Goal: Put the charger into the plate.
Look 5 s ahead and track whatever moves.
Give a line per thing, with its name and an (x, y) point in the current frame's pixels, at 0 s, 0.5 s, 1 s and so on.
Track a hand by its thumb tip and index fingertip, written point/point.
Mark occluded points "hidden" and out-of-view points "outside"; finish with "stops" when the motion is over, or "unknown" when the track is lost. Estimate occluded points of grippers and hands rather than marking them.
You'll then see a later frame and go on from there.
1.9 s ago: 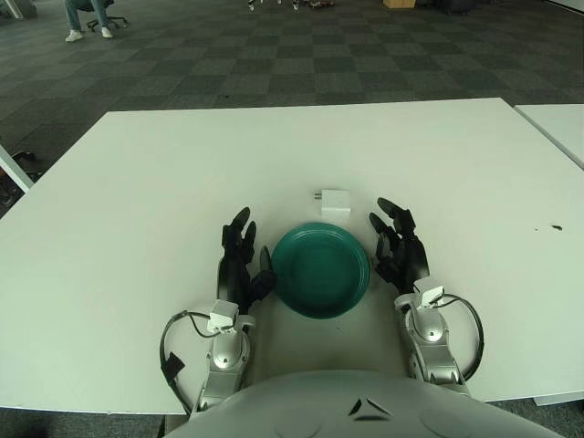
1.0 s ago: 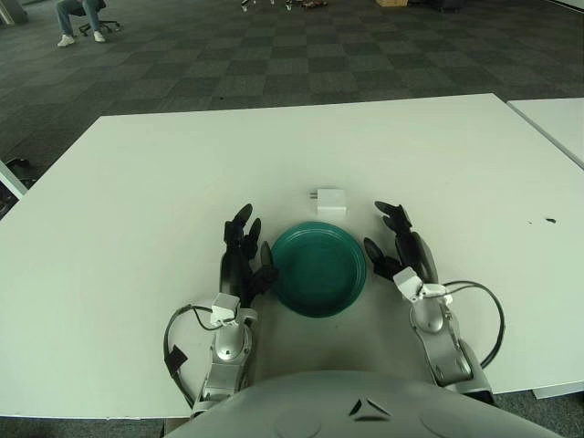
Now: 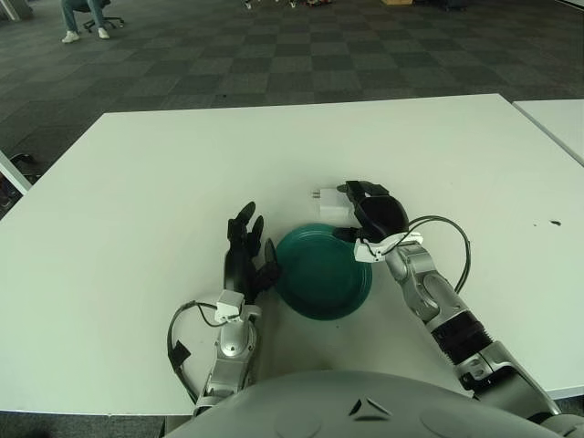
green plate: (323, 272) (330, 281) stops
right robot hand: (333, 233)/(338, 188) (329, 229)/(329, 184) (329, 221)/(328, 176) (328, 215)/(324, 170) (328, 215)/(322, 171) (325, 222)/(319, 179) (322, 224)/(318, 183) (318, 218)/(316, 181) (318, 216)/(316, 180) (322, 214)/(321, 181) (325, 214)/(326, 182)

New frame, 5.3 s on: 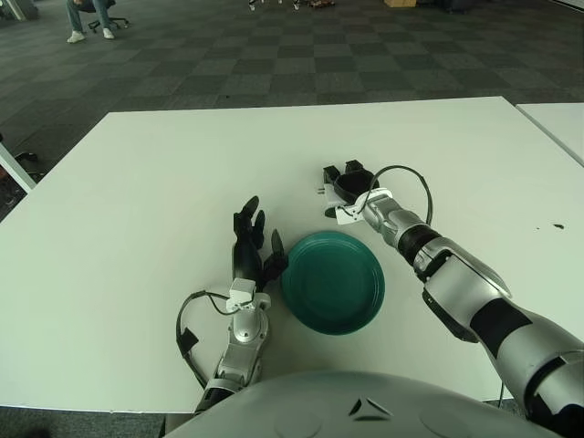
white charger: (339, 196) (347, 193) (350, 176) (341, 154) (337, 192) (334, 229) (331, 265) (327, 287) (327, 288) (326, 284) (325, 280)
left robot hand: (276, 230)/(257, 196) (276, 230)/(257, 196) (274, 229)/(256, 195) (274, 228)/(255, 193) (275, 230)/(255, 195) (276, 232)/(255, 197) (276, 233)/(255, 199) (275, 235)/(254, 201) (272, 238)/(253, 202) (266, 237)/(249, 203) (261, 238)/(246, 204)
right robot hand: (325, 214)/(327, 182) (332, 210)/(336, 178) (339, 196)/(338, 162) (335, 177)/(328, 139) (336, 218)/(318, 177) (339, 256)/(312, 215) (342, 291)/(308, 249) (339, 312)/(301, 268) (338, 312)/(300, 267) (334, 306)/(297, 258) (333, 294)/(300, 246)

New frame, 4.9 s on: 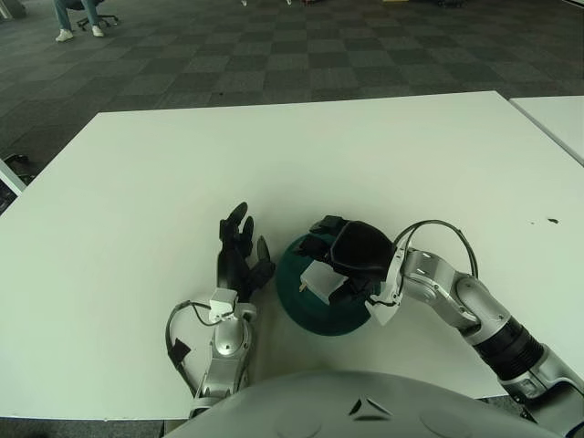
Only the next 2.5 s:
left robot hand: (261, 236)/(245, 203) (263, 246)/(248, 210) (264, 257)/(251, 218) (266, 265)/(253, 225) stops
right robot hand: (330, 299)/(296, 250) (344, 275)/(319, 231) (358, 251)/(342, 212) (371, 231)/(363, 196) (384, 228)/(373, 197) (397, 224)/(384, 197)

